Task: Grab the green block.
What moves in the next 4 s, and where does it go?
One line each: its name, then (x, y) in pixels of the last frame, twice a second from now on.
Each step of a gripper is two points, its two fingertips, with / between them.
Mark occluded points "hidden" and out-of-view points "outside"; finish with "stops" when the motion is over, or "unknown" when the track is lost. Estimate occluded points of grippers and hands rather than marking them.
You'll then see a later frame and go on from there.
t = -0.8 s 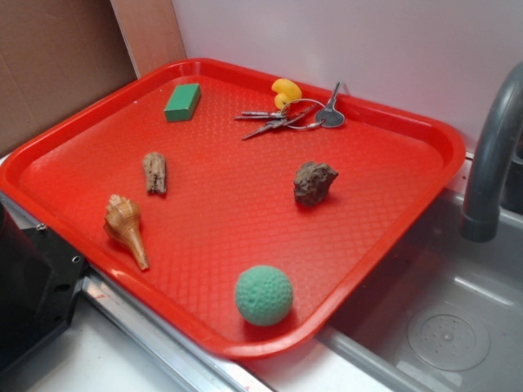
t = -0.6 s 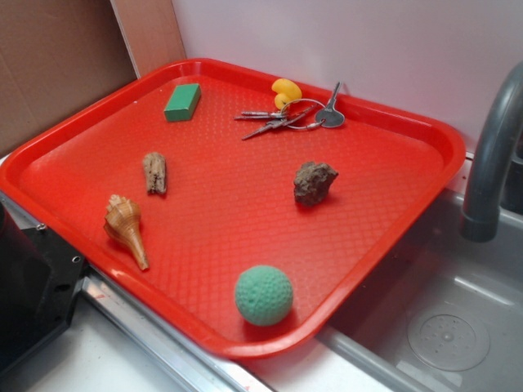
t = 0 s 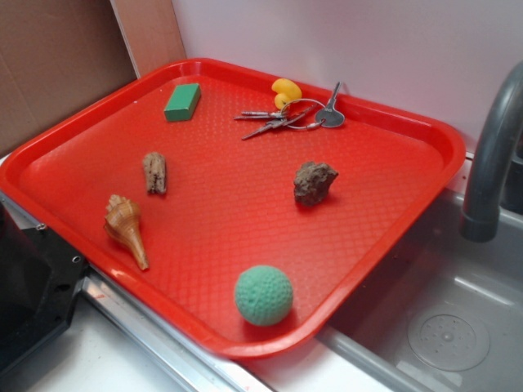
green block: (182, 102) (182, 102) (180, 101) (179, 100) (177, 100) (131, 73) (60, 24) hidden hidden
robot's right gripper: outside (156, 54)/(204, 45) (150, 84)/(197, 79) (159, 114)/(206, 113) (172, 116)/(204, 116) (164, 111)/(187, 113) (68, 30)/(92, 26) outside outside

